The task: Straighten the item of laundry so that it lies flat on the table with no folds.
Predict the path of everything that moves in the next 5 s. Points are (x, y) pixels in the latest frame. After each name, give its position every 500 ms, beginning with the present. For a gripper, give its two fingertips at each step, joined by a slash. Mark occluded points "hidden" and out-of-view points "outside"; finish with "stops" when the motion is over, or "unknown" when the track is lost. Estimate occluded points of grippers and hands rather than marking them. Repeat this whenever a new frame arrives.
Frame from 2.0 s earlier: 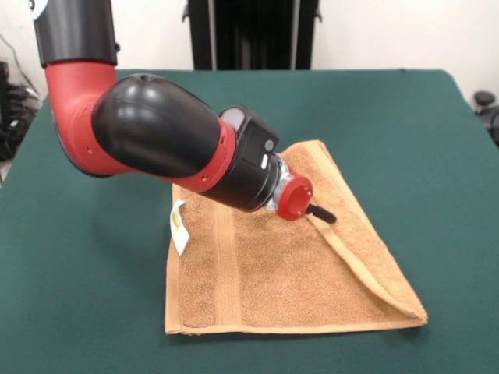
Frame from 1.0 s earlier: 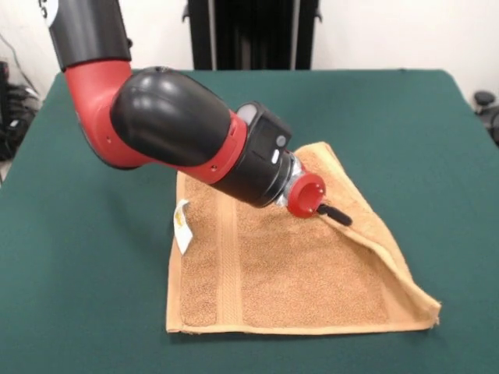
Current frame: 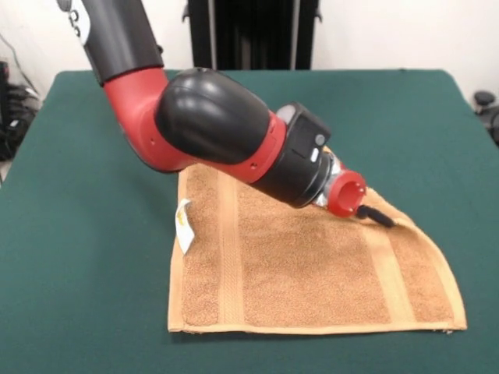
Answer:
gripper: (386, 225)/(366, 218) (414, 199)/(394, 194) (430, 158)/(408, 155) (417, 150)/(393, 148) (371, 182)/(347, 177) (326, 179)/(302, 174) (292, 160)/(270, 154) (284, 181)/(265, 173) (305, 191)/(287, 182) (313, 200)/(296, 191) (314, 200)/(297, 191)

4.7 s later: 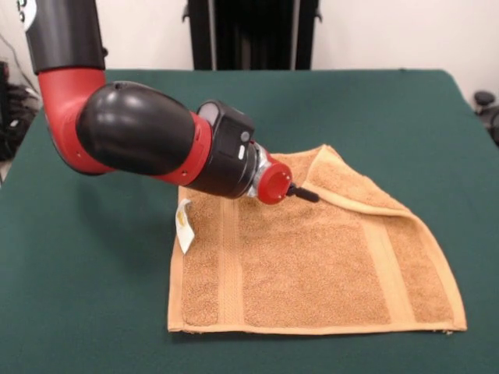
orange towel: (299, 246) (299, 247) (300, 248) (302, 249) (305, 251) (305, 251) (305, 251) (306, 250) (307, 249) (309, 248) (311, 247)
gripper: (314, 199)/(296, 191) (315, 200)/(298, 192) (320, 202)/(302, 193) (325, 203)/(307, 194) (332, 205)/(313, 197) (335, 207)/(316, 200) (336, 208)/(318, 200) (345, 206)/(327, 198) (372, 193)/(352, 187) (381, 187)/(361, 181) (403, 161)/(382, 157)

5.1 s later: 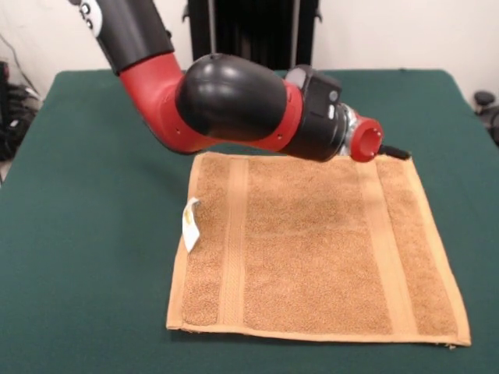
orange towel: (312, 247) (311, 247) (305, 250) (302, 263) stops
gripper: (406, 155)/(385, 150) (380, 180)/(357, 176) (332, 210)/(303, 207) (237, 243)/(205, 235) (176, 264)/(142, 251) (210, 256)/(181, 243) (196, 242)/(174, 229) (205, 224)/(186, 212) (230, 219)/(211, 207) (239, 218)/(221, 206) (260, 209)/(241, 197)

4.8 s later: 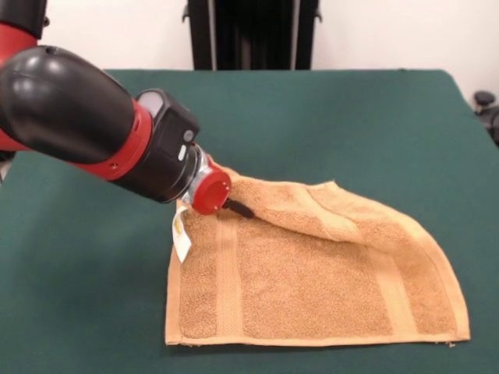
gripper: (244, 215)/(226, 203) (264, 207)/(246, 195) (275, 201)/(257, 189) (280, 194)/(261, 183) (282, 197)/(263, 186) (289, 188)/(269, 178) (299, 184)/(280, 173) (312, 177)/(293, 166) (303, 199)/(285, 188) (290, 218)/(272, 206) (274, 215)/(258, 203)

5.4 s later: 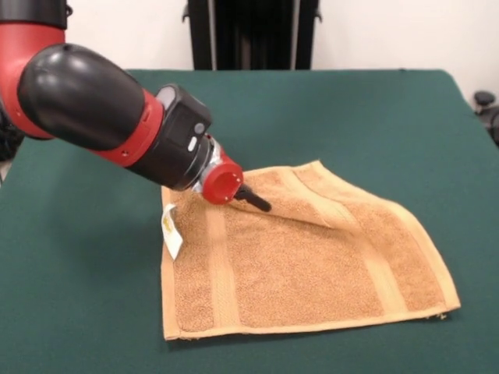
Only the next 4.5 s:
orange towel: (292, 250) (292, 247) (292, 245) (293, 244) (294, 243) (294, 242) (298, 236) (301, 230) stops
gripper: (265, 208)/(250, 196) (268, 194)/(254, 183) (277, 184)/(263, 173) (281, 189)/(268, 178) (286, 189)/(273, 178) (288, 187)/(276, 177) (304, 172)/(293, 162) (338, 147)/(326, 137) (361, 121)/(348, 112) (365, 108)/(352, 100)

